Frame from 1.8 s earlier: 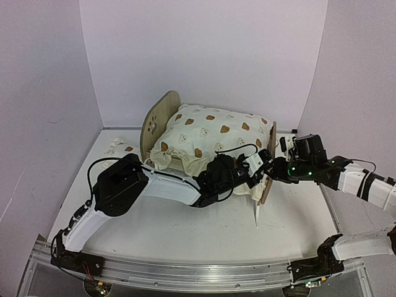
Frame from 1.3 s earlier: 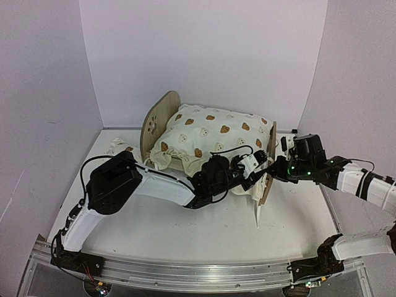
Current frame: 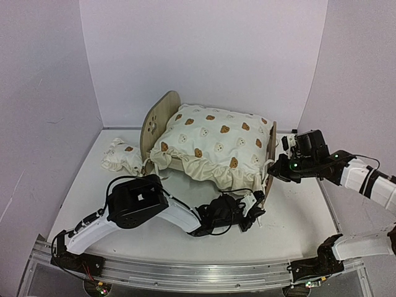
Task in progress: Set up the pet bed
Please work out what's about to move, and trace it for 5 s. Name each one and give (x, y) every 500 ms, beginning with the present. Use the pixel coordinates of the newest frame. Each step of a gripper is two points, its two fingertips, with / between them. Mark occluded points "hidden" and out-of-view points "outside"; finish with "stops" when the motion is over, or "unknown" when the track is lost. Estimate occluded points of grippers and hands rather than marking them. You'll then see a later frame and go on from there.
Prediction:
robot's left gripper: (263, 212)/(263, 212) (254, 212)/(254, 212) (248, 209)/(248, 210) (232, 223)/(235, 234) (175, 169)/(184, 170) (163, 144)/(173, 145) (166, 156)/(169, 157) (159, 155)/(159, 155) (153, 165)/(154, 165) (149, 176)/(149, 177) (133, 160)/(151, 162)
robot's right gripper: (269, 171)/(270, 171) (286, 155)/(287, 155) (284, 148)/(285, 148) (278, 217)/(284, 220) (232, 161)/(247, 159) (196, 174)/(210, 170) (182, 177)/(196, 170) (181, 173)/(195, 169) (194, 173)/(195, 173) (202, 187)/(202, 187) (231, 168)/(252, 162)

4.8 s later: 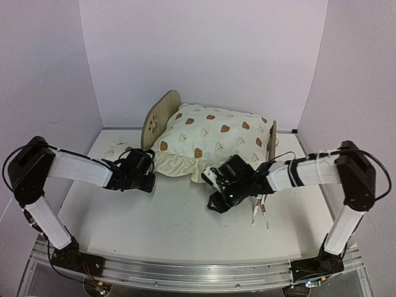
wooden pet bed frame: (208, 147) (208, 147) (221, 148) (234, 148) (248, 147) (254, 147) stops
bear-print ruffled mattress with ties: (212, 148) (212, 148) (221, 148) (234, 148) (246, 148) (251, 148) stops
small bear-print pillow: (124, 157) (124, 157) (127, 160) (130, 158) (132, 157) (143, 125) (159, 95) (179, 86) (202, 77) (204, 111) (208, 118)
robot's left gripper: (144, 178)/(152, 181) (107, 133)/(123, 127) (107, 148)/(121, 144) (109, 153)/(123, 150) (115, 155)/(128, 154) (124, 136)/(125, 136) (145, 88)/(145, 88) (158, 88)/(158, 88) (135, 99)/(147, 95) (117, 108)/(132, 105) (123, 112)/(138, 109)
robot's right gripper: (209, 206)/(217, 201) (265, 145)/(286, 148) (282, 152)/(284, 153) (302, 145)/(304, 145) (280, 116)/(297, 117) (211, 122)/(226, 125) (182, 102)/(190, 112) (188, 83)/(193, 90) (206, 76)/(207, 75) (206, 105)/(207, 103) (209, 128)/(209, 126)

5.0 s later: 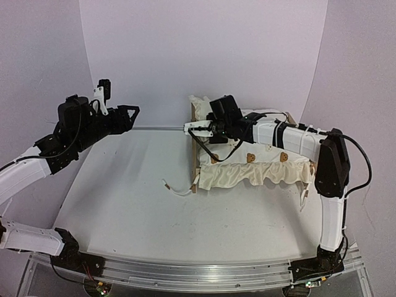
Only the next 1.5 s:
robot's right gripper: (209, 129)/(209, 127) (203, 126)/(204, 123) (203, 138)/(207, 124) (238, 117)/(255, 99)

